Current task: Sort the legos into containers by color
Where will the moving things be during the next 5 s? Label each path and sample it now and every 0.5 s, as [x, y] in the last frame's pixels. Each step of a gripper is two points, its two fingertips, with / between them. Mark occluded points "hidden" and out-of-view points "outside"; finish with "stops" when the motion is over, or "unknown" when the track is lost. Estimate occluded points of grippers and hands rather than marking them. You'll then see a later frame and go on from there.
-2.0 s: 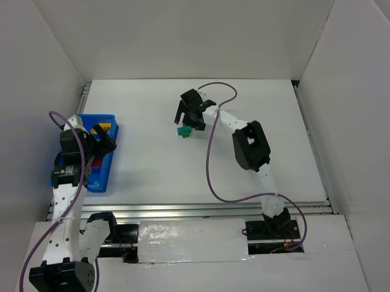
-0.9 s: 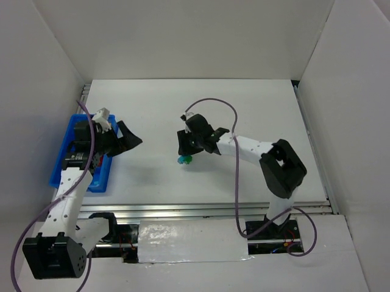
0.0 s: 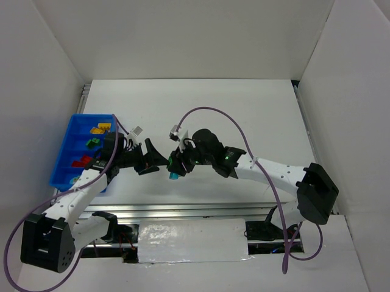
green lego brick: [171, 162] [169, 165] [166, 165] hidden hidden [163, 150] [163, 148] [154, 138] [130, 126] [95, 141] hidden
teal lego brick: [174, 172] [173, 173] [171, 172] [170, 170] [169, 167] [168, 158] [171, 158] [175, 155] [182, 150] [185, 151] [186, 155]
robot's left gripper: [159, 169]/[170, 162] [158, 163]/[169, 157] [162, 162]/[171, 157] [166, 161]/[169, 159] [165, 157]/[169, 155] [164, 149]/[168, 149] [166, 149]/[168, 152] [167, 148]/[168, 151] [130, 125]/[135, 123] [86, 140]/[90, 132] [81, 152]/[90, 134]
robot's right gripper: [168, 169]/[173, 161] [167, 169]/[173, 161] [164, 168]/[169, 160] [161, 166]/[166, 158] [157, 166]/[168, 152] [184, 154]/[192, 145] [175, 161]/[177, 152] [168, 162]/[168, 159] [181, 153]/[181, 150] [182, 155]/[185, 152] [184, 158]/[186, 155]

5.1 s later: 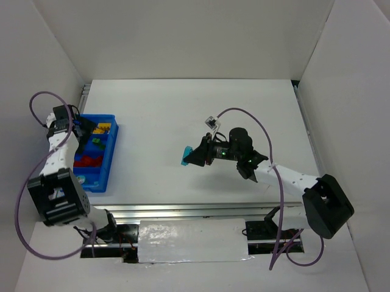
teal lego brick: [186, 156] [190, 166] [187, 176] [183, 174] [181, 174] [181, 173] [157, 146] [116, 155] [85, 165] [82, 167] [82, 167]
green lego brick: hidden hidden hidden hidden [188, 175] [188, 173] [201, 165] [205, 163] [208, 162] stops
robot's left gripper: [85, 147]/[94, 129] [170, 142]/[176, 150] [185, 159]/[188, 170] [187, 161]/[188, 168] [185, 162]/[186, 168] [186, 161]/[186, 168] [159, 134]/[163, 138] [103, 139]/[110, 133] [65, 170]/[68, 161] stops
robot's right gripper: [184, 159]/[187, 156] [188, 171]/[188, 166] [186, 181]/[184, 176] [182, 178]/[181, 173] [186, 180]/[185, 169] [186, 175]/[185, 170] [199, 169]/[199, 162] [204, 159]/[206, 155] [206, 164]/[209, 160] stops

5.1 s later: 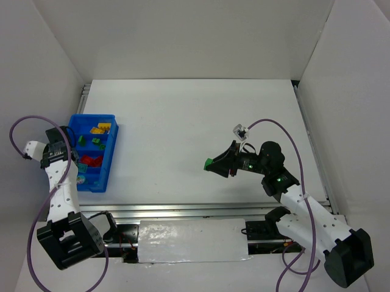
teal lego brick: [82, 167] [82, 167] [82, 167] [84, 170] [82, 172] [82, 172] [83, 173] [89, 181] stops
robot's left gripper: [67, 170]/[69, 161] [67, 170]/[69, 161] [67, 170]/[70, 161] [71, 174]/[73, 165] [69, 175]/[71, 166] [69, 175]/[70, 166] [69, 175]/[71, 167] [69, 183]/[73, 161] [69, 183]/[73, 161] [66, 181]/[71, 159] [68, 171]/[77, 149]

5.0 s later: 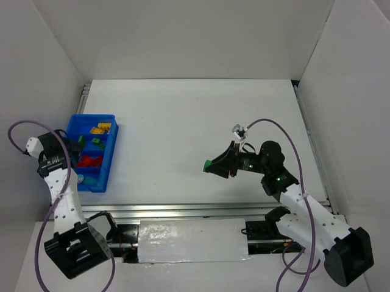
green lego brick: [207, 166] [206, 156] [202, 155] [203, 162] [204, 164] [202, 160] [192, 143] hidden hidden [89, 146] hidden
robot's left gripper: [68, 171]/[77, 149] [111, 125]/[128, 122] [174, 142]/[178, 162] [194, 147]/[202, 173] [200, 150]/[206, 173] [204, 157]/[207, 170] [190, 139]/[197, 149] [84, 130]/[92, 123] [78, 146]/[84, 139] [79, 149]/[90, 136] [114, 120]/[136, 112]
robot's right gripper: [206, 167]/[207, 163] [205, 154]/[208, 153] [200, 154]/[201, 154] [202, 162]/[202, 163] [203, 163]/[203, 164] [201, 162]/[201, 163] [205, 157]/[204, 160] [220, 150]/[227, 150] [220, 153]/[228, 153] [220, 154]/[229, 153] [231, 146]/[246, 147]

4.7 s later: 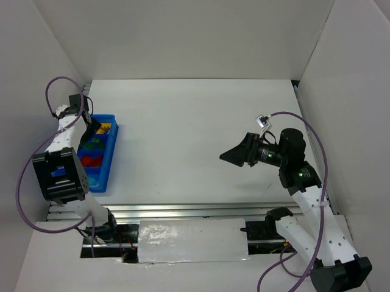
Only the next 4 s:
robot's left gripper: [80, 148]/[94, 133] [114, 128]/[138, 123] [81, 156]/[106, 148] [78, 161]/[103, 153] [79, 162]/[104, 154] [70, 162]/[96, 154] [54, 169]/[81, 161] [32, 172]/[60, 163] [31, 172]/[59, 163]
robot's right gripper: [220, 154]/[229, 153] [247, 143]/[265, 144] [282, 158]/[304, 161] [280, 159]/[302, 162] [275, 160]/[297, 162] [274, 160]/[296, 162] [273, 160]/[295, 162] [278, 159]/[299, 161] [278, 159]/[300, 161]

